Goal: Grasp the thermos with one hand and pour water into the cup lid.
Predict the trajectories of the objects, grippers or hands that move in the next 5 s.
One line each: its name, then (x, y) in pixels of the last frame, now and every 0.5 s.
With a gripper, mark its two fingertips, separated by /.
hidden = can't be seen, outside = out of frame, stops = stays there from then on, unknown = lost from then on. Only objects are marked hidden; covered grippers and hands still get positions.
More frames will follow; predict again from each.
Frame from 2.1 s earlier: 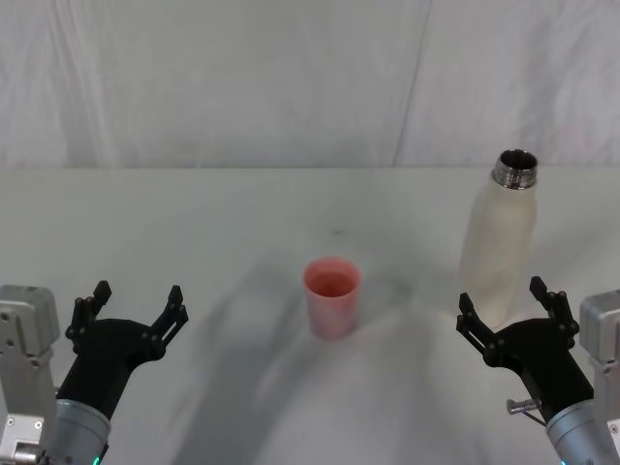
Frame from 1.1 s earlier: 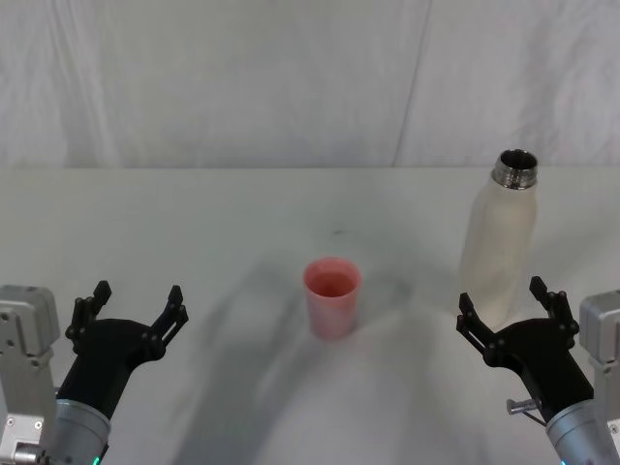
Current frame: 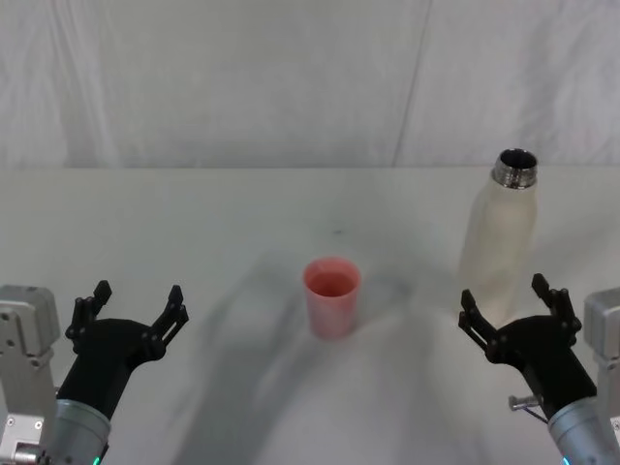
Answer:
cream thermos bottle: (497, 242) (497, 242) (497, 242) (497, 242) (499, 239) (495, 240) (491, 240) (490, 240) (494, 233) (499, 216) (499, 202)
robot's right gripper: (465, 294)/(532, 281) (476, 276)/(539, 269) (479, 269)/(540, 262) (472, 259)/(532, 252) (472, 247)/(531, 240) (466, 239)/(524, 231) (455, 234)/(512, 226) (457, 234)/(511, 226) (458, 234)/(513, 226) (471, 206)/(530, 193) (470, 202)/(529, 186)

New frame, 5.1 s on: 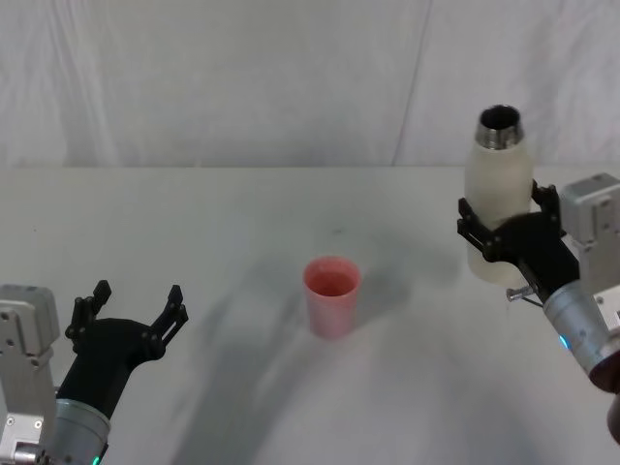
cream thermos bottle: (499, 200) (448, 187) (429, 201) (429, 214) (431, 223) (432, 231) (433, 236) (435, 233) (434, 229) stops
robot's right gripper: (464, 201)/(524, 182) (414, 200)/(465, 159) (395, 226)/(435, 176) (399, 237)/(431, 185) (407, 244)/(431, 191) (408, 255)/(428, 203) (408, 260)/(427, 208) (413, 255)/(431, 203) (410, 251)/(426, 199) stops

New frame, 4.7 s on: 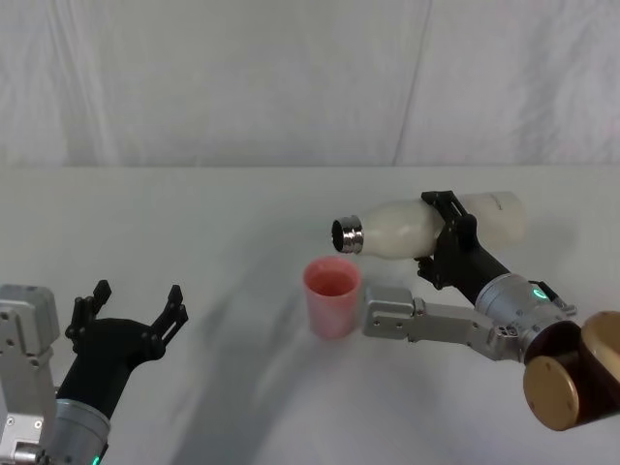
cream thermos bottle: (434, 226) (437, 227) (440, 227) (442, 226) (445, 226) (447, 226) (448, 224) (448, 220) (447, 217) (444, 219) (441, 221)
robot's right gripper: (411, 249)/(425, 198) (414, 251)/(427, 200) (417, 251)/(428, 200) (422, 249)/(431, 198) (423, 249)/(432, 198) (425, 250)/(433, 199) (427, 248)/(435, 197) (427, 243)/(435, 192) stops

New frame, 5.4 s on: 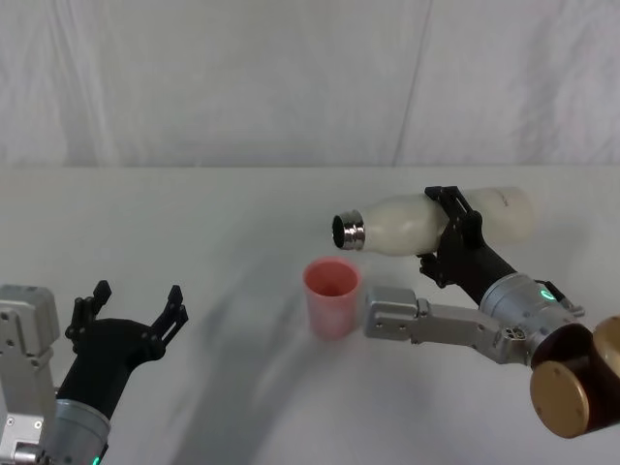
cream thermos bottle: (439, 222) (435, 217) (440, 206) (464, 188) (475, 184) (495, 199) (500, 217) (491, 231) (488, 233) stops
robot's right gripper: (414, 245)/(429, 193) (407, 240)/(429, 187) (407, 229)/(443, 177) (427, 200)/(482, 162) (437, 193)/(495, 162) (458, 201)/(517, 181) (464, 215)/(521, 203) (458, 228)/(514, 218) (455, 229)/(510, 219) stops

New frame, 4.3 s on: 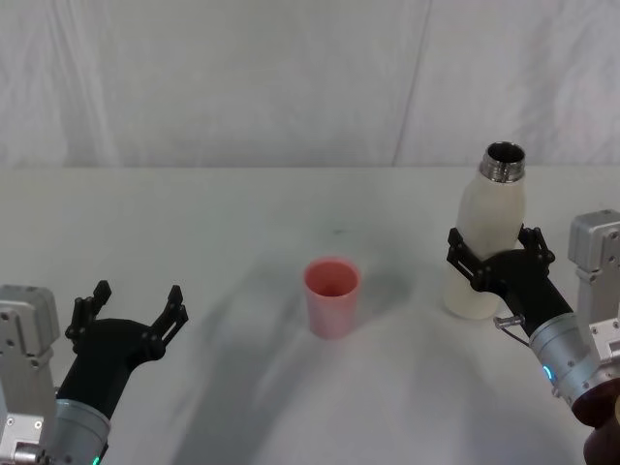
robot's right gripper: (454, 230)/(508, 220) (455, 232)/(510, 222) (455, 231)/(509, 222) (456, 231)/(510, 222) (454, 232)/(511, 222) (454, 231)/(511, 221) (458, 232)/(515, 223) (456, 237)/(513, 227) (455, 242)/(513, 231) (460, 246)/(519, 235) (468, 257)/(529, 245)

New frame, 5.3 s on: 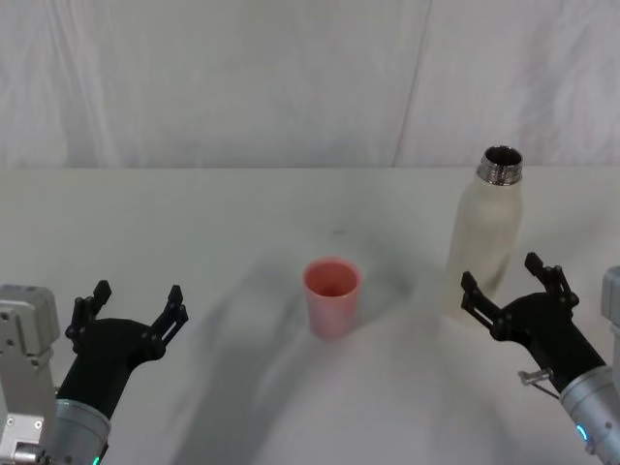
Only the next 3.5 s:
robot's right gripper: (466, 273)/(526, 258) (448, 302)/(507, 283) (419, 319)/(475, 297) (412, 325)/(468, 304) stops

